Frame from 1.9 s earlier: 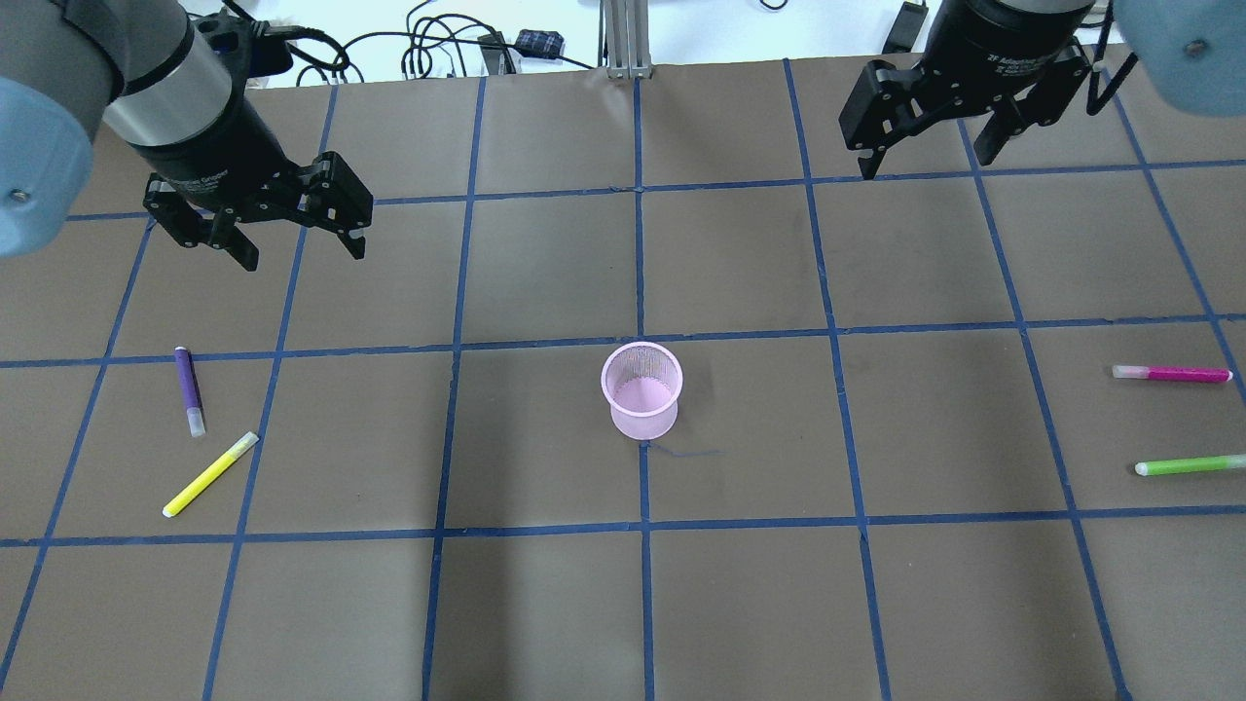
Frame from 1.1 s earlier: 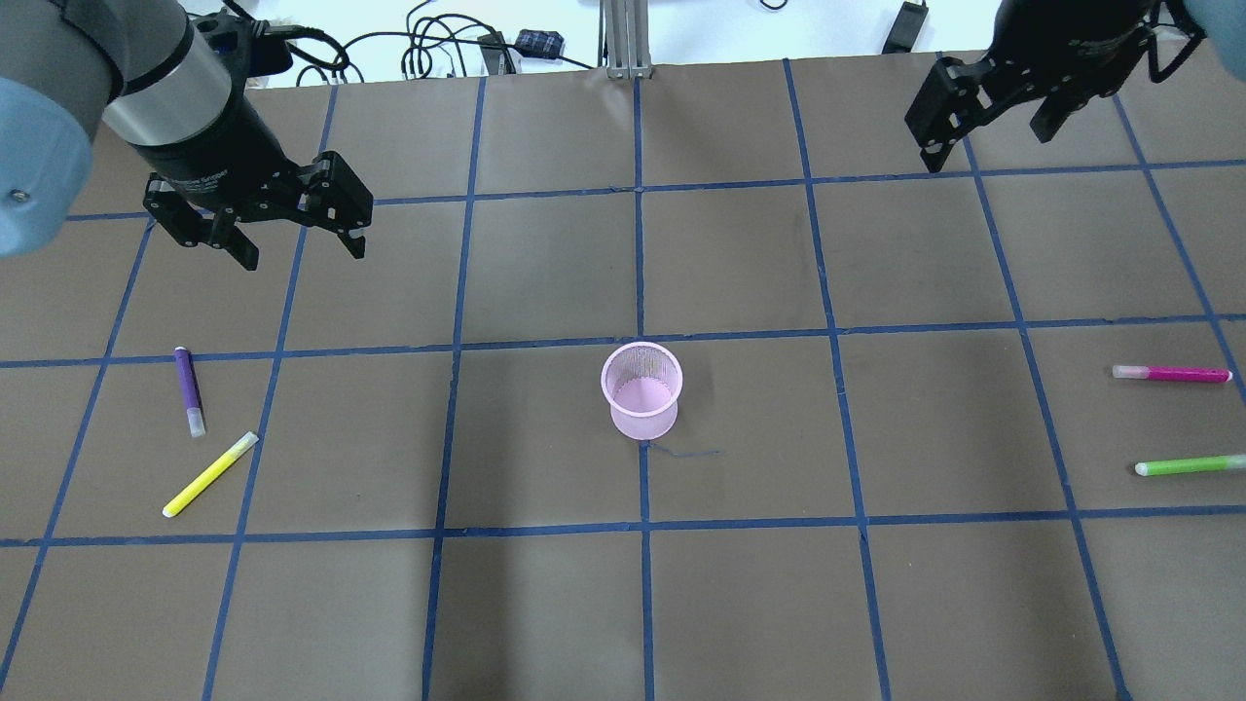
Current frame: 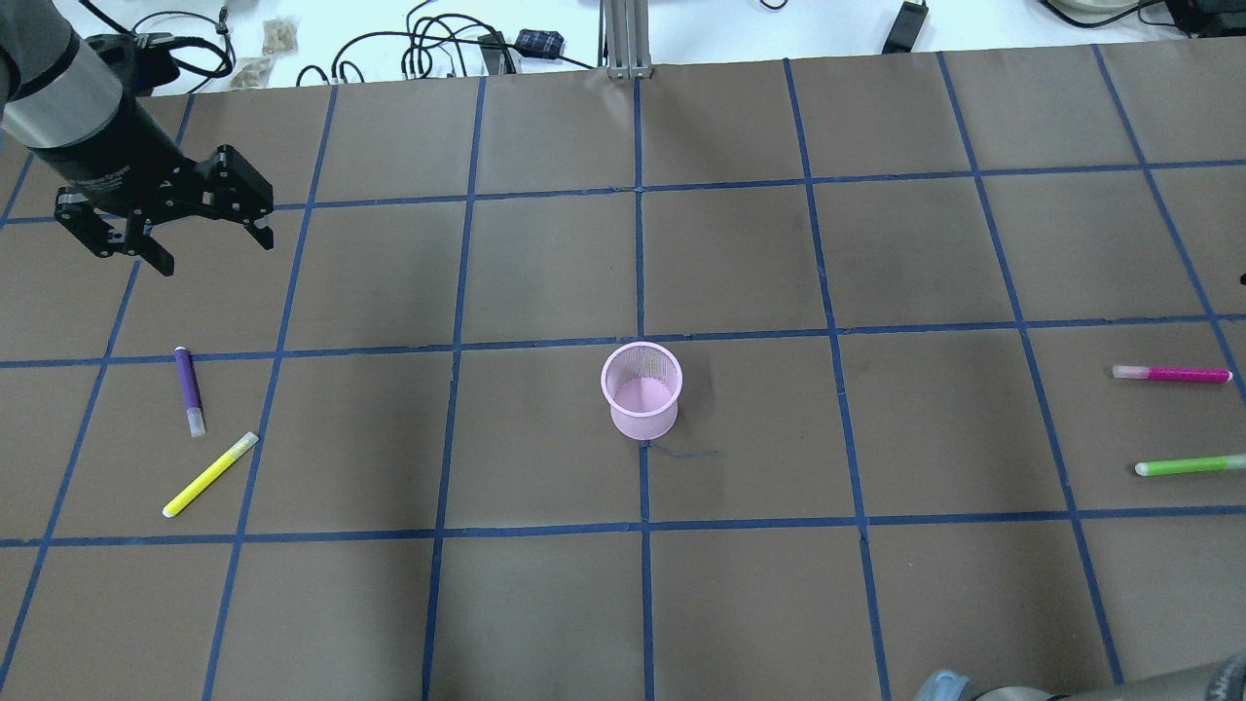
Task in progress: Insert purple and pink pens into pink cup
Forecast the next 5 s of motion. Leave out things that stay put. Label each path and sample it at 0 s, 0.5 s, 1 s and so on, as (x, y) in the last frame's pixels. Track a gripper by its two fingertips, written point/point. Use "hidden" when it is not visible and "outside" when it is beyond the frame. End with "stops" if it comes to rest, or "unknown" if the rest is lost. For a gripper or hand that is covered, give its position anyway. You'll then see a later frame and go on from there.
purple pen: (189, 391) (189, 391) (189, 391) (189, 391) (189, 391) (189, 391) (190, 391) (177, 375) (156, 303) (200, 255) (256, 230)
pink pen: (1172, 374) (1172, 374) (1172, 374) (1172, 374) (1172, 374) (1172, 367) (1188, 343) (1172, 300) (1074, 239) (914, 239) (792, 270)
robot's left gripper: (177, 269)/(267, 245) (118, 286)/(199, 258) (131, 316)/(201, 291) (132, 344)/(198, 319) (152, 357)/(209, 335) (169, 363)/(207, 349) (181, 363)/(197, 357) (171, 347)/(183, 342) (135, 268)/(148, 264) (184, 208)/(198, 204) (261, 184)/(275, 179)
robot's right gripper: outside (1235, 341)/(1229, 272) (1212, 381)/(1199, 315) (1206, 394)/(1190, 331) (1199, 389)/(1186, 343) (1195, 375)/(1192, 361) (1217, 356)/(1214, 342) (1212, 303)/(1207, 288) (1130, 242)/(1125, 228) (944, 232)/(941, 216) (790, 292)/(790, 276)

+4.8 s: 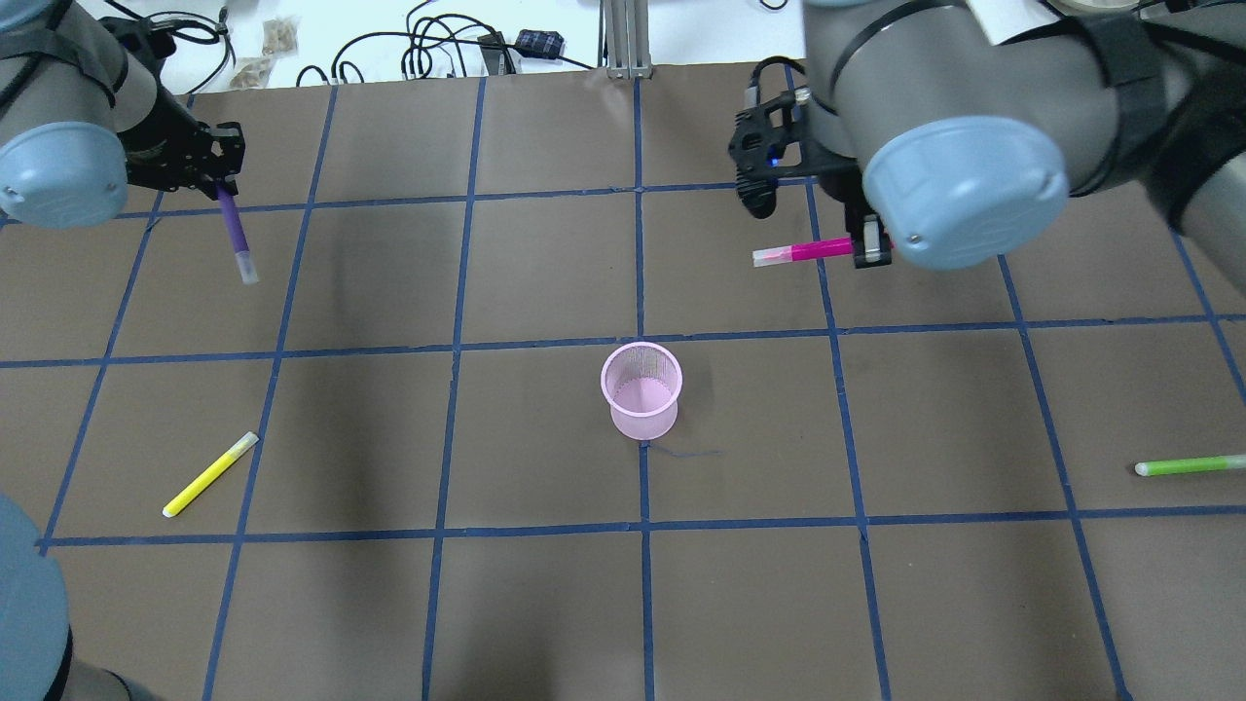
purple pen: (236, 232) (283, 227) (330, 223) (367, 219) (407, 222) (516, 246) (596, 301) (634, 335) (640, 349) (639, 362) (635, 366)
pink pen: (814, 249) (761, 297) (709, 345) (664, 381) stops
robot's left gripper: (231, 190)/(245, 185) (294, 184)/(308, 179) (316, 179)/(330, 173) (334, 174)/(349, 168) (375, 176)/(389, 169) (489, 196)/(504, 190) (580, 253)/(595, 248) (613, 286)/(627, 282) (611, 296)/(625, 292) (608, 303)/(629, 296) (583, 302)/(657, 279)
robot's right gripper: (842, 266)/(841, 250) (754, 317)/(753, 301) (719, 355)/(717, 340) (709, 369)/(706, 345) (742, 333)/(739, 259) (841, 238)/(861, 156) (873, 211)/(932, 137) (872, 196)/(966, 164) (865, 176)/(969, 169) (861, 161)/(967, 165) (861, 164)/(968, 168)

